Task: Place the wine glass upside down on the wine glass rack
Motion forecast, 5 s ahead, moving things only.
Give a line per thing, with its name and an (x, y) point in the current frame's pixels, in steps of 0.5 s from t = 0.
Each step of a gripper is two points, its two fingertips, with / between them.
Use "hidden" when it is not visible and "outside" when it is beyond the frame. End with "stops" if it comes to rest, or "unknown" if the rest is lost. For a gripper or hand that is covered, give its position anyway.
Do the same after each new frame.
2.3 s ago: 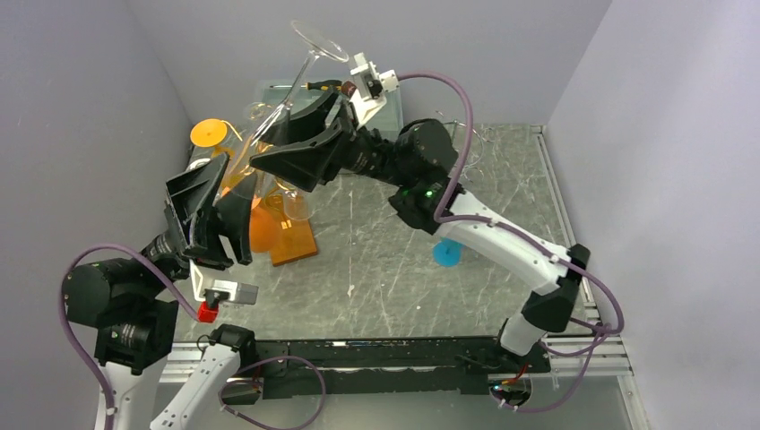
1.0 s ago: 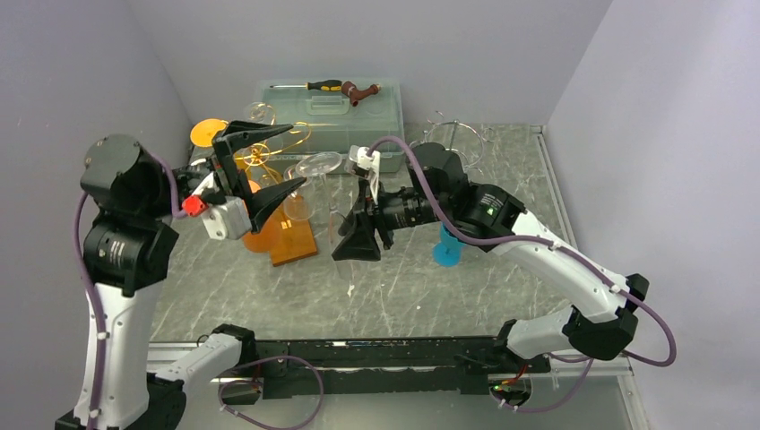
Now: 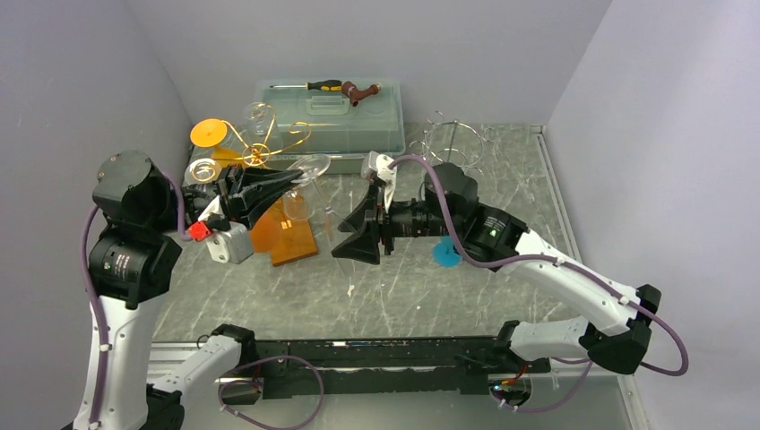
clear wine glass: (332, 217) (331, 210) (331, 211) (356, 199) (383, 185) (395, 178) (405, 171) (411, 171) (411, 180) (402, 192) (405, 191)
robot's left gripper: (303, 175)/(303, 175) (297, 165)/(297, 165) (292, 159)/(299, 177) (281, 154)/(298, 206) (275, 166)/(294, 218) (278, 171)/(295, 222) (281, 170)/(297, 220) (282, 172)/(298, 222) (281, 177)/(296, 227) stops
robot's right gripper: (333, 248)/(338, 227) (324, 249)/(334, 216) (327, 242)/(334, 222) (361, 233)/(376, 219) (370, 201)/(390, 197) (369, 186)/(389, 186) (387, 180)/(406, 183) (389, 182)/(407, 184) (387, 191)/(404, 194) (388, 191)/(404, 194) (391, 190)/(398, 191)

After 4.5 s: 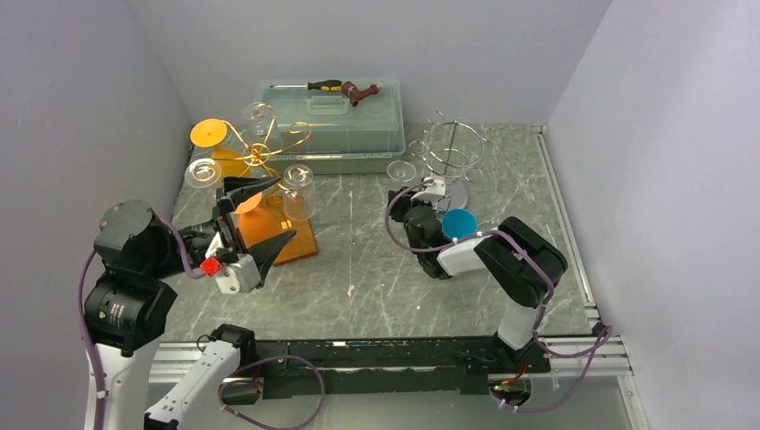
clear wine glass: (401, 192) (405, 191) (403, 188) (404, 178) (411, 173) (419, 174) (416, 179) (393, 192) (354, 214) (341, 223) (339, 229)
robot's left gripper: (281, 179)/(296, 228) (278, 181)/(294, 231) (280, 182)/(295, 231) (284, 182)/(298, 232) (285, 184)/(298, 233) (285, 184)/(298, 233) (286, 185)/(298, 234) (296, 184)/(303, 230) (330, 177)/(329, 212) (334, 188)/(333, 207) (332, 195)/(332, 195)
robot's right gripper: (390, 191)/(403, 193) (390, 190)/(398, 191) (384, 186)/(392, 184) (387, 173)/(395, 171) (396, 161)/(404, 160) (406, 168)/(413, 167) (402, 174)/(410, 173) (380, 192)/(385, 188) (338, 223)/(340, 216) (322, 235)/(324, 228) (318, 231)/(320, 222)

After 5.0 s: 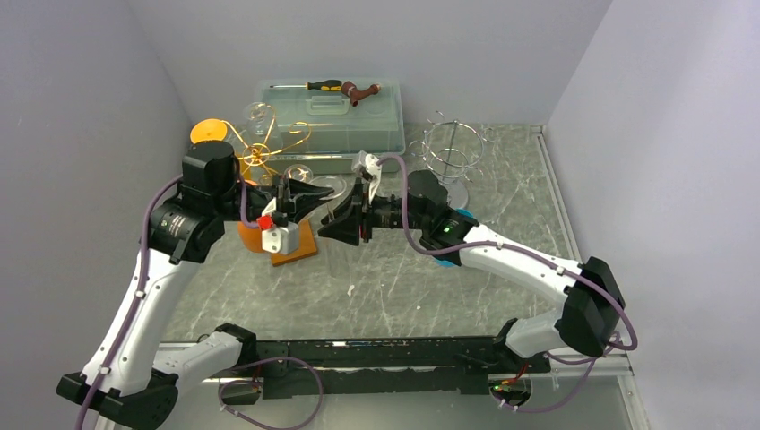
clear wine glass: (338, 229) (335, 224) (332, 220) (338, 215) (360, 202) (388, 178) (396, 168) (401, 164) (407, 164) stops
robot's left gripper: (332, 195)/(332, 195) (328, 191)/(328, 191) (328, 186)/(328, 186) (328, 183)/(328, 183) (327, 167)/(327, 211) (322, 174)/(322, 218) (320, 178)/(321, 222) stops
robot's right gripper: (318, 232)/(320, 222) (321, 249)/(332, 221) (325, 249)/(338, 221) (325, 244)/(332, 228) (346, 232)/(360, 219) (369, 198)/(385, 193) (372, 182)/(389, 179) (379, 180)/(397, 180) (384, 184)/(401, 186) stops

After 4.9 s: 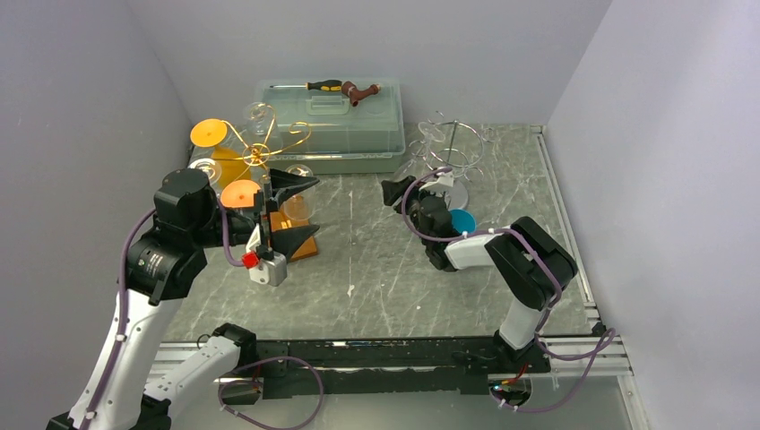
blue wine glass: (454, 236) (454, 236) (454, 236) (454, 236) (451, 238) (443, 241) (425, 216) (403, 160) (401, 138) (387, 151) (374, 174)
robot's left gripper: (319, 182)/(319, 226) (318, 183)/(319, 227) (316, 184)/(317, 228) (311, 184)/(315, 232) (309, 188)/(316, 238) (307, 184)/(316, 234) (319, 180)/(330, 225) (339, 152)/(353, 181) (359, 152)/(361, 156) (352, 132)/(352, 132) (342, 127)/(342, 127)
robot's right gripper: (385, 182)/(401, 186) (383, 186)/(405, 193) (382, 188)/(410, 194) (407, 197)/(440, 200) (460, 217)/(486, 223) (467, 234)/(468, 234) (456, 204)/(456, 204) (438, 145)/(438, 145) (437, 127)/(438, 127) (416, 159)/(437, 141) (418, 210)/(437, 188)

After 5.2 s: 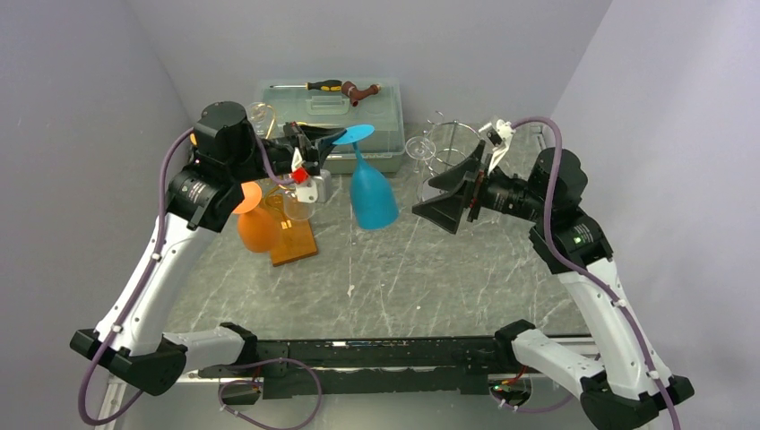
blue wine glass: (369, 183) (368, 190) (377, 184) (415, 147) (504, 134) (520, 146) (509, 148) (500, 143) (492, 148) (484, 153) (481, 155)
robot's left gripper: (345, 134)/(345, 134) (355, 140)/(355, 140) (357, 141)/(357, 142) (351, 130)/(352, 177) (330, 135)/(341, 186) (316, 145)/(332, 194) (305, 147)/(324, 196) (306, 150)/(324, 199) (311, 155)/(327, 203) stops
robot's right gripper: (413, 205)/(428, 181) (368, 213)/(381, 187) (366, 224)/(378, 199) (401, 181)/(422, 162) (493, 157)/(522, 159) (503, 170)/(528, 173) (489, 171)/(513, 171) (484, 163)/(507, 161) (477, 171)/(499, 169) (469, 177)/(491, 173) (468, 180)/(491, 177)

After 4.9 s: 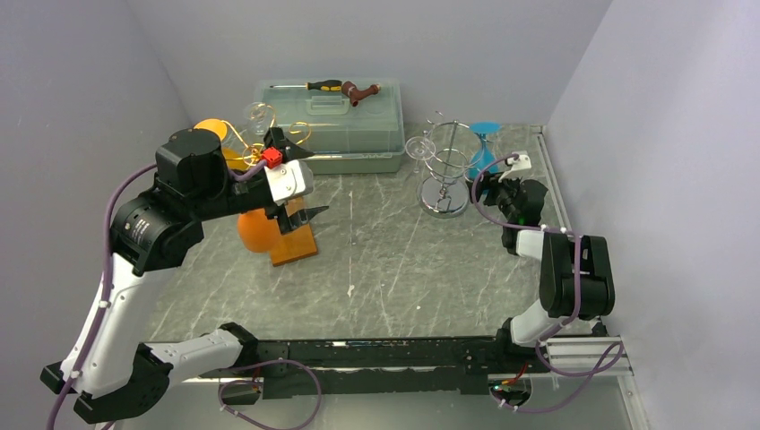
robot's left gripper: (314, 156)/(328, 206) (311, 157)/(326, 207) (310, 158)/(325, 208) (297, 212)/(308, 261) (205, 229)/(240, 267) (184, 90)/(242, 126) (190, 18)/(238, 48) (72, 85)/(127, 89) (157, 187)/(192, 184) (200, 221)/(230, 218) (222, 219)/(250, 219)
robot's right gripper: (468, 180)/(491, 176) (465, 187)/(493, 183) (475, 187)/(506, 185) (497, 202)/(533, 206) (504, 214)/(539, 223) (507, 212)/(541, 223) (507, 211)/(541, 222) (506, 211)/(540, 222) (507, 210)/(541, 221) (508, 209)/(541, 222) (511, 214)/(543, 228)

